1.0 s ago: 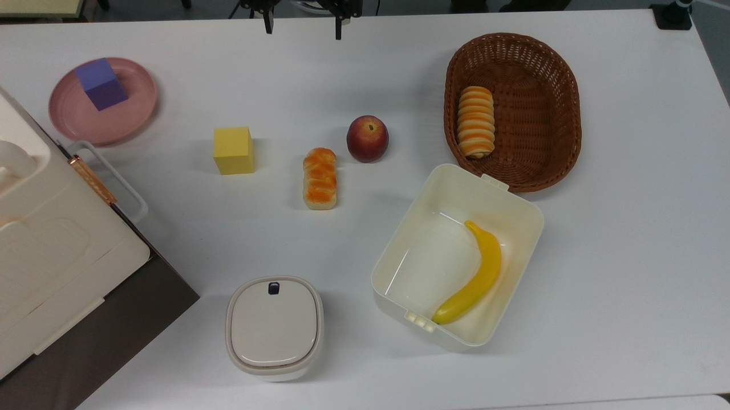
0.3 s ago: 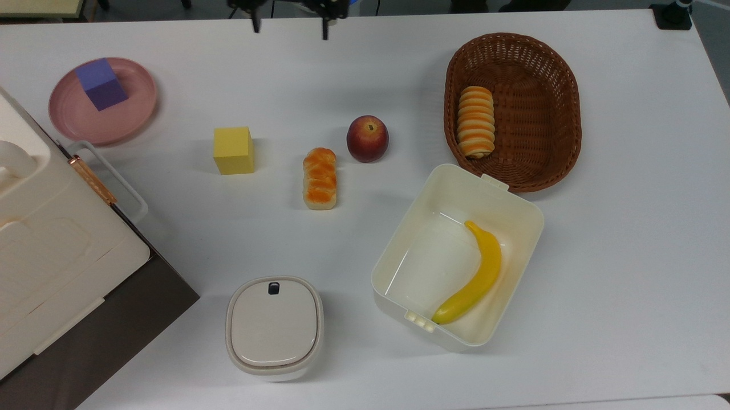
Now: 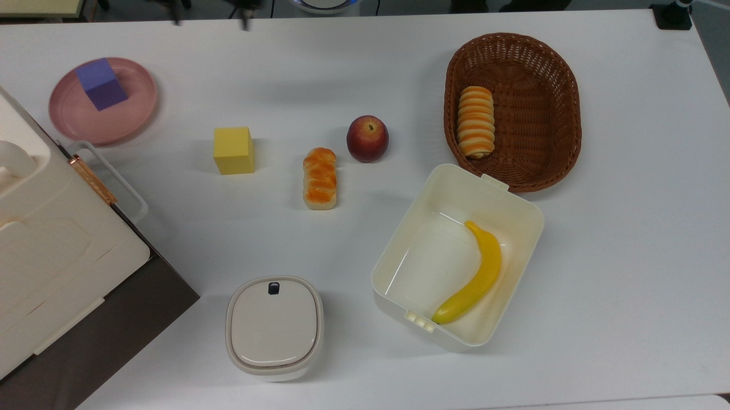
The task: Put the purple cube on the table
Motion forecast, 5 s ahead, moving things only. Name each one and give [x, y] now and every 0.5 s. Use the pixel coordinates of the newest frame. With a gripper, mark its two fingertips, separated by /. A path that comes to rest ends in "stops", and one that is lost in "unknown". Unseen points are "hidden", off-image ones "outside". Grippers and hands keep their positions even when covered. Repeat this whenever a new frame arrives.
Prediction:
purple cube: [102, 84] [102, 84] [102, 84] [102, 84] [101, 84] [98, 85] [95, 85] [139, 113] [163, 142] stops
gripper: [187, 22]/[250, 27] outside [52, 28]/[106, 18] [57, 63]/[106, 48] [72, 91]/[117, 76] [85, 94]/[114, 83] [79, 91]/[109, 82] [126, 117]/[157, 111] [154, 130]/[206, 126] [212, 132]/[267, 131] [261, 70]/[321, 71]

